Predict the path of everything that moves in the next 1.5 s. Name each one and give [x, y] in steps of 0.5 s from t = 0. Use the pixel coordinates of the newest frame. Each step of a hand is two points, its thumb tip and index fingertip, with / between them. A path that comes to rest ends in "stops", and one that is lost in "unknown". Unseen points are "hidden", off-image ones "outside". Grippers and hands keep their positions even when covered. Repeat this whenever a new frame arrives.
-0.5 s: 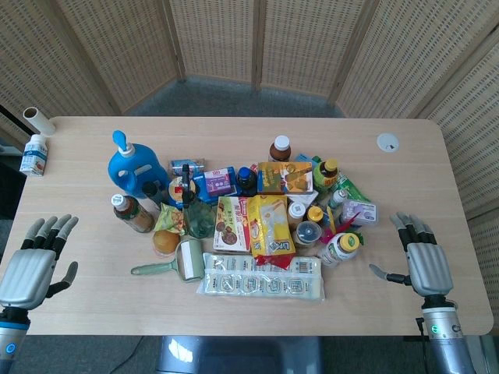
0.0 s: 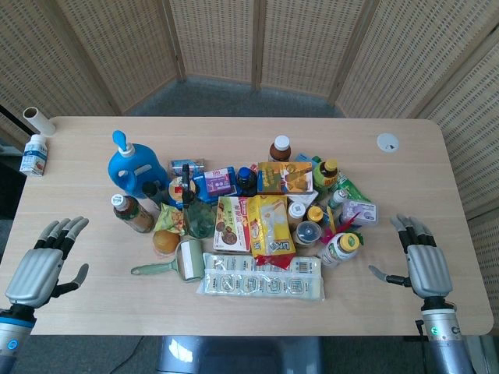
left robot hand: [86, 265]/[87, 220] [87, 254]/[83, 214] [113, 233]/[106, 198] [135, 220]/[122, 196]
right robot hand: [370, 266]/[391, 218] [372, 268]/[394, 219] [377, 271]/[400, 223] [381, 276]/[404, 228]

